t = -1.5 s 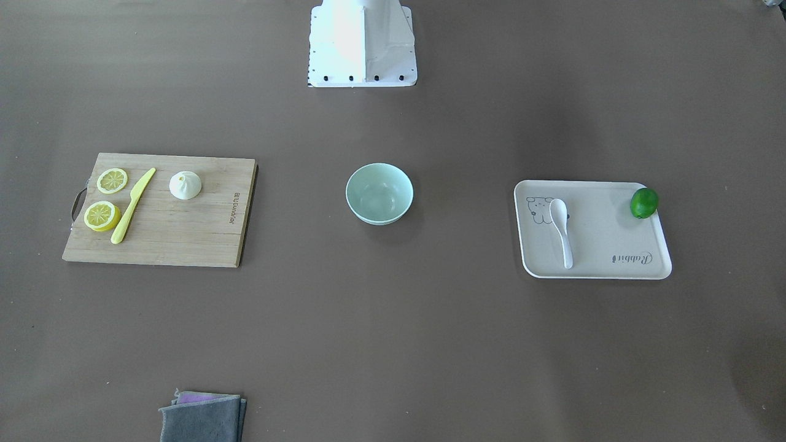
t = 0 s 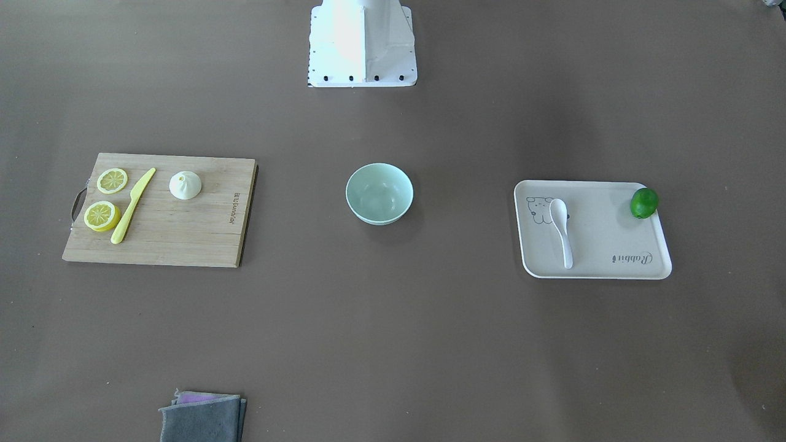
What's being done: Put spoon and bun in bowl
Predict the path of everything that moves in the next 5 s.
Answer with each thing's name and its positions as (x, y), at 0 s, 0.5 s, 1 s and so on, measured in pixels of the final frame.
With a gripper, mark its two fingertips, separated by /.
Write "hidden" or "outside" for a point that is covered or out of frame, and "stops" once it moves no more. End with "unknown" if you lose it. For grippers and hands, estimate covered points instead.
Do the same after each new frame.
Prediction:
robot's left gripper: outside outside outside outside (736, 192)/(692, 180) (660, 215)/(620, 203) (636, 232)/(592, 225) (608, 227)/(566, 220) (594, 237)/(555, 231) (585, 247)/(556, 243) (581, 249)/(559, 246)

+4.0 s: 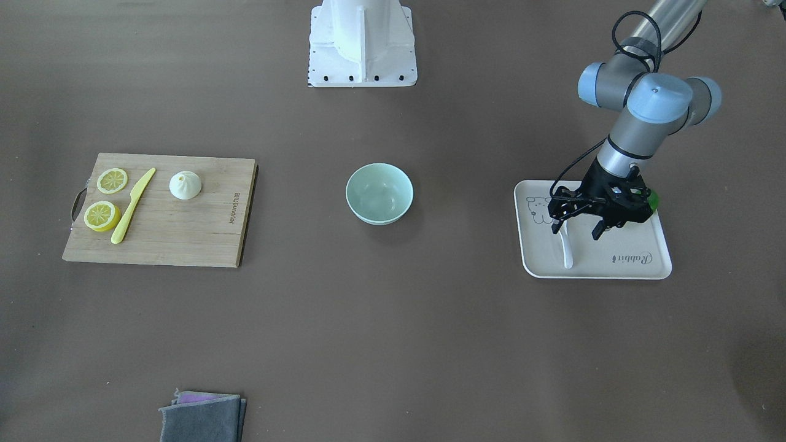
white spoon: (561, 228) (561, 228) (561, 228) (554, 224) (545, 218) (534, 212) (491, 206) (448, 199) (405, 193) (397, 193) (391, 193)
robot's left gripper: (594, 238)/(555, 231) (585, 247)/(556, 243) (581, 249)/(559, 246) (572, 248)/(554, 245) (564, 240)/(557, 238) (539, 224)/(531, 222) (471, 214)/(463, 213) (431, 208)/(423, 206) (409, 202)/(400, 200) (394, 200)/(386, 199) (391, 200)/(383, 199)
robot's right gripper: outside outside outside outside outside outside (73, 193)/(24, 198) (175, 190)/(130, 192) (209, 181)/(166, 183) (204, 183)/(163, 184) (199, 187)/(173, 187)

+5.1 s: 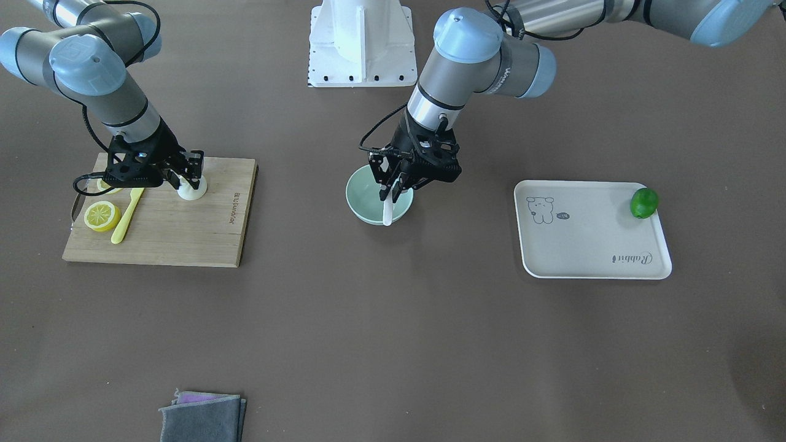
white spoon: (389, 193) (385, 201) (382, 209) stops
white steamed bun: (190, 185) (200, 181) (209, 177) (210, 176) (211, 175) (222, 174) (241, 174) (291, 176) (331, 179) (371, 181) (374, 183)
robot's left gripper: (390, 201)/(383, 199) (389, 203)/(381, 202) (382, 217)/(375, 216) (376, 215)/(369, 214) (381, 213)/(374, 212) (391, 209)/(369, 204) (444, 217)/(400, 206) (568, 255)/(517, 242) (663, 267)/(606, 257) (692, 269)/(632, 260) (734, 265)/(674, 258)
robot's right gripper: (199, 187)/(179, 188) (202, 183)/(194, 183) (209, 177)/(203, 177) (209, 175)/(204, 175) (209, 175)/(204, 175) (212, 175)/(207, 175) (237, 171)/(231, 172) (295, 178)/(290, 179) (356, 195)/(351, 196) (377, 185)/(372, 186) (390, 179)/(366, 183)

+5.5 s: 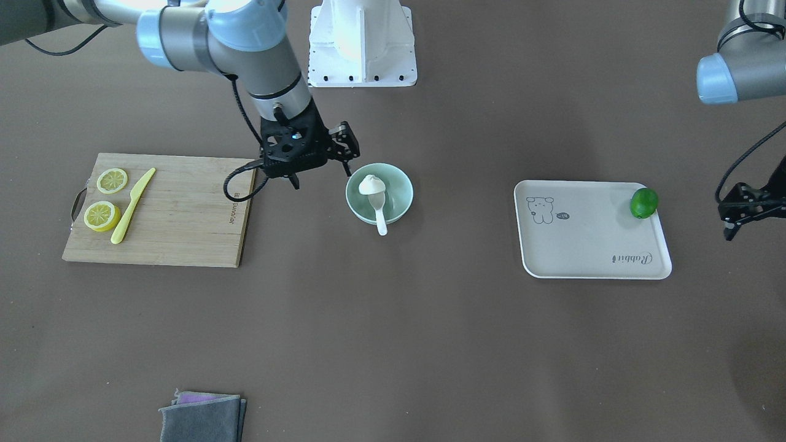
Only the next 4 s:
robot's left gripper: outside/(729, 238) outside outside outside outside outside outside outside outside
robot's right gripper: (349, 177)/(302, 189) (187, 209)/(133, 222) (72, 198)/(12, 206) outside outside outside outside outside outside

